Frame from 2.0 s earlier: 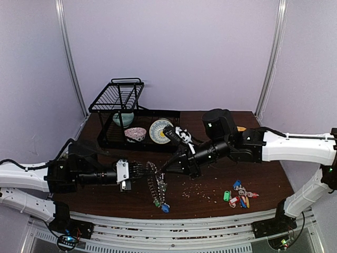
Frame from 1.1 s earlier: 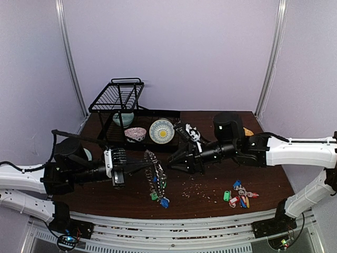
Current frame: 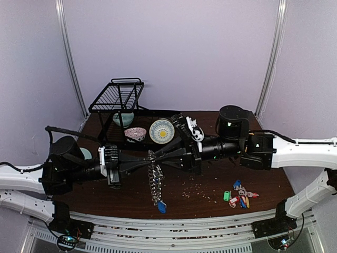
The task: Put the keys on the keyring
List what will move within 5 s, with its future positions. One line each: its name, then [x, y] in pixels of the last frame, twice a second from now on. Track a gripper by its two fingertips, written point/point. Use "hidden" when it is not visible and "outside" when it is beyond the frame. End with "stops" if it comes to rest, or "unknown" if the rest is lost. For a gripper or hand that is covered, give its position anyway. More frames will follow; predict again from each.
large keyring disc with tagged keys: [155, 178] [159, 174] [166, 171] [171, 169] [168, 170] [163, 173] [158, 174] [148, 175] [148, 174] [151, 174] [156, 173]
left gripper: [152, 160]/[152, 162] [155, 151]/[157, 161] [163, 150]/[164, 159] [169, 153]/[169, 158] [167, 155]/[167, 158] [162, 157]/[162, 159] [158, 158]/[158, 160] [153, 158]/[153, 160] [150, 157]/[150, 159] [150, 155]/[150, 158] [153, 151]/[154, 156]
right gripper: [153, 154]/[154, 161] [159, 150]/[159, 154] [166, 151]/[167, 154] [170, 153]/[171, 156] [168, 155]/[168, 158] [164, 156]/[165, 159] [162, 158]/[163, 161] [155, 160]/[156, 164] [161, 145]/[161, 153] [157, 145]/[158, 151] [154, 151]/[155, 154]

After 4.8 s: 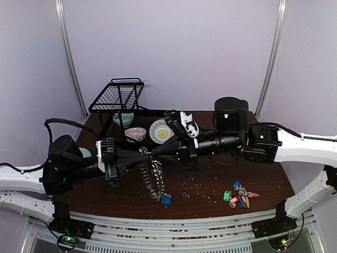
large keyring disc with tagged keys: [152, 174] [161, 172] [167, 170] [168, 175] [166, 175] [162, 173] [161, 172] [159, 174] [159, 174] [158, 173] [156, 171]
left gripper: [150, 155]/[150, 157] [157, 147]/[158, 155] [168, 151]/[169, 157] [169, 152]/[169, 157] [169, 153]/[169, 157] [163, 156]/[163, 158] [160, 155]/[160, 157] [158, 156]/[158, 158] [158, 157]/[158, 159] [154, 155]/[154, 157] [153, 153]/[153, 155]
right gripper: [151, 152]/[152, 154] [157, 151]/[158, 153] [167, 154]/[168, 156] [168, 154]/[169, 157] [167, 154]/[169, 157] [173, 149]/[173, 155] [168, 150]/[166, 157] [164, 153]/[162, 158] [161, 158]/[162, 162] [166, 151]/[166, 160] [160, 154]/[161, 161]

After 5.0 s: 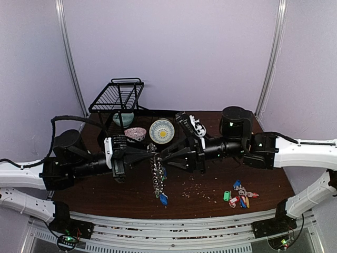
large keyring disc with tagged keys: [156, 171] [152, 170] [139, 175] [146, 173] [152, 174] [158, 173] [165, 168] [171, 163] [171, 164] [169, 168] [166, 171]
left gripper: [154, 153]/[154, 155] [151, 152]/[151, 154] [150, 158]/[150, 160] [149, 157]/[149, 159] [148, 155]/[148, 158] [152, 155]/[152, 157] [159, 154]/[159, 156] [166, 153]/[166, 156] [168, 153]/[168, 156] [167, 154]/[167, 157] [163, 157]/[163, 159]
right gripper: [160, 153]/[161, 161] [159, 157]/[159, 160] [151, 166]/[151, 168] [162, 151]/[162, 159] [157, 150]/[157, 157] [153, 153]/[154, 157] [161, 150]/[162, 153] [169, 146]/[170, 150] [170, 148]/[171, 151] [169, 152]/[170, 155] [170, 152]/[169, 159]

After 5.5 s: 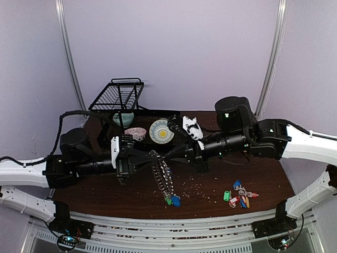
large keyring disc with tagged keys: [162, 175] [158, 174] [139, 179] [143, 178] [156, 175] [165, 171] [170, 170] [169, 180] [164, 177] [159, 173] [154, 171]
left gripper: [158, 157]/[158, 159] [156, 157]/[156, 159] [153, 166]/[153, 169] [153, 162]/[153, 164] [153, 157]/[153, 160] [158, 148]/[159, 155] [165, 147]/[165, 155] [169, 155]/[169, 161] [164, 156]/[164, 160] [159, 157]/[159, 159] [158, 154]/[158, 157]
right gripper: [162, 157]/[163, 159] [161, 157]/[161, 160] [154, 167]/[155, 170] [159, 154]/[159, 162] [155, 154]/[155, 161] [163, 150]/[164, 154] [171, 149]/[172, 152] [170, 159]/[171, 161] [169, 158]/[170, 163] [168, 157]/[167, 166] [158, 156]/[158, 159]

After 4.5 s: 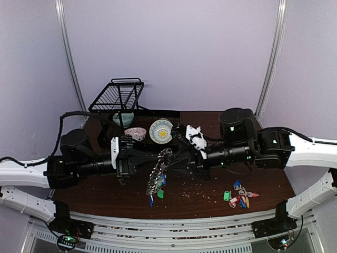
large keyring disc with tagged keys: [160, 172] [154, 171] [143, 174] [150, 171] [157, 179] [150, 180] [157, 175] [161, 173] [154, 174] [155, 175] [158, 175]
left gripper: [159, 157]/[159, 159] [157, 154]/[157, 157] [153, 161]/[153, 163] [152, 158]/[152, 160] [152, 161]/[152, 164] [155, 164]/[155, 166] [157, 158]/[157, 161] [157, 158]/[157, 160] [158, 158]/[158, 160] [158, 158]/[158, 160] [158, 156]/[158, 163]
right gripper: [167, 158]/[167, 167] [158, 156]/[158, 159] [151, 163]/[151, 167] [167, 151]/[167, 160] [171, 148]/[170, 161] [171, 149]/[170, 161] [159, 153]/[159, 163] [158, 155]/[158, 159] stops

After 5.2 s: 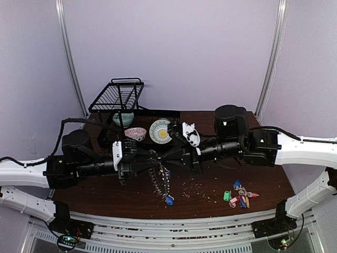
large keyring disc with tagged keys: [160, 175] [175, 176] [166, 182] [166, 173] [173, 164] [169, 167] [167, 169] [168, 170] [168, 171] [167, 169] [165, 159]
left gripper: [158, 155]/[158, 164] [153, 148]/[155, 168] [156, 153]/[155, 172] [153, 142]/[156, 153] [154, 130]/[157, 138] [159, 137]/[160, 142] [162, 143]/[162, 146] [165, 146]/[163, 150] [166, 148]/[164, 152] [155, 136]/[154, 141] [155, 136]/[157, 144]
right gripper: [160, 157]/[160, 160] [172, 159]/[173, 162] [170, 160]/[171, 162] [169, 150]/[170, 153] [171, 143]/[172, 145] [169, 147]/[170, 150] [168, 149]/[169, 152] [168, 149]/[169, 151] [168, 149]/[169, 151] [168, 148]/[169, 150] [166, 142]/[166, 145]

